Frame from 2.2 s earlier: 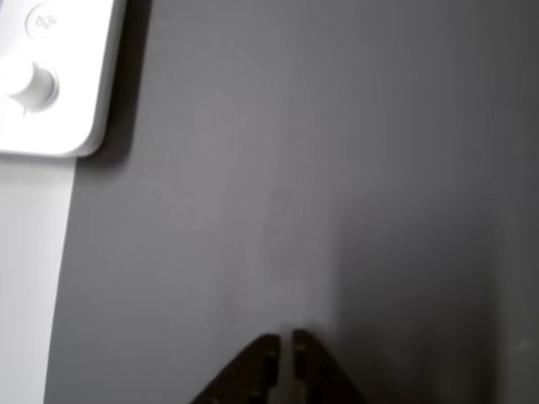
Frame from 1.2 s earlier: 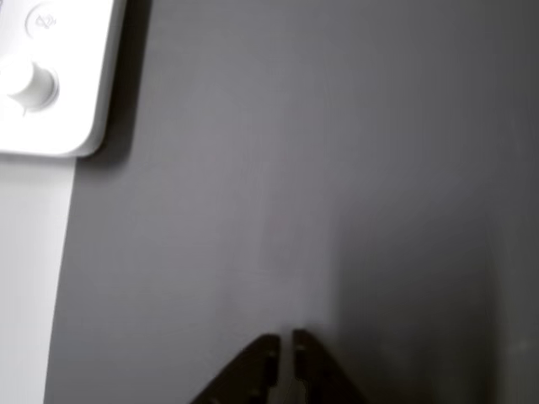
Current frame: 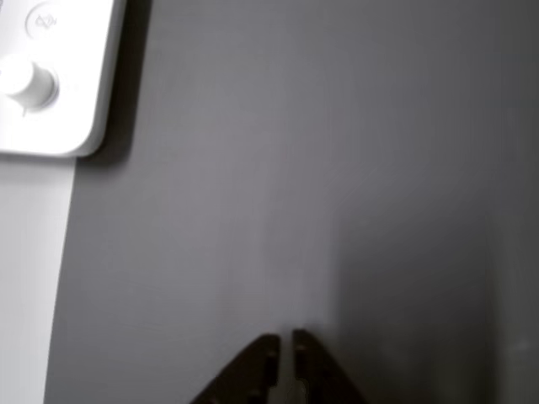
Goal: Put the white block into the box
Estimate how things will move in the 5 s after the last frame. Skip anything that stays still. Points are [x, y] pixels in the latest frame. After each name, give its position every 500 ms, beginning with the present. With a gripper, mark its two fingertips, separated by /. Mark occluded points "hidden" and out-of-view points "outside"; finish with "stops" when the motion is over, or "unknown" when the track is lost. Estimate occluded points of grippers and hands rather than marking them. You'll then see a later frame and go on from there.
white block: hidden hidden [486, 151] [376, 217] [310, 257] [280, 269] [259, 265] [228, 272] [204, 306] [193, 321] [187, 331]
black gripper: [273, 338]/[299, 332] [273, 338]/[299, 332] [273, 338]/[299, 332] [273, 338]/[299, 333] [273, 338]/[299, 333] [273, 338]/[299, 333] [215, 336]/[299, 333] [118, 336]/[298, 332] [92, 341]/[297, 332] [93, 341]/[297, 331] [102, 339]/[297, 331]

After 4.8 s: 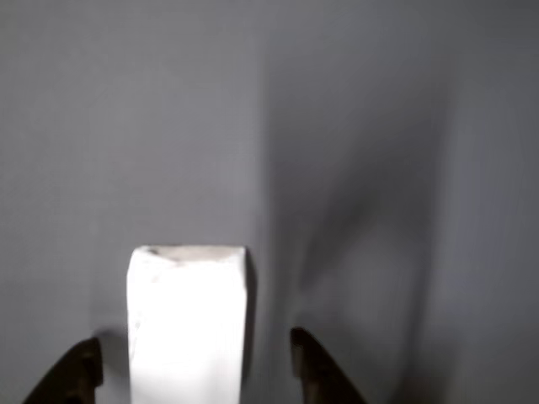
white block: [186, 330] [187, 332] [189, 333] [205, 336] [249, 332] stops
black gripper: [93, 341]/[297, 331] [115, 337]/[297, 331] [126, 334]/[298, 332] [142, 332]/[298, 332] [194, 329]/[304, 332] [194, 329]/[304, 332] [194, 328]/[304, 332] [195, 328]/[304, 332] [195, 328]/[304, 332] [195, 328]/[304, 332] [190, 329]/[302, 332]

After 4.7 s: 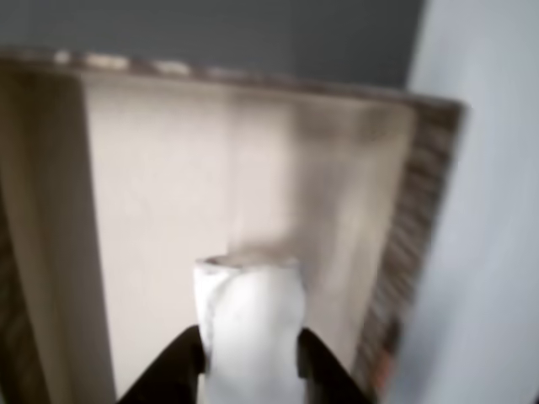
white block: [251, 334] [245, 333] [267, 323] [307, 307] [347, 292] hidden hidden hidden hidden hidden hidden
black gripper: [195, 328]/[304, 332] [186, 329]/[301, 332] [196, 330]/[299, 332] [218, 331]/[299, 332] [241, 332]/[298, 332] [257, 334]/[298, 332] [271, 337]/[299, 332] stops

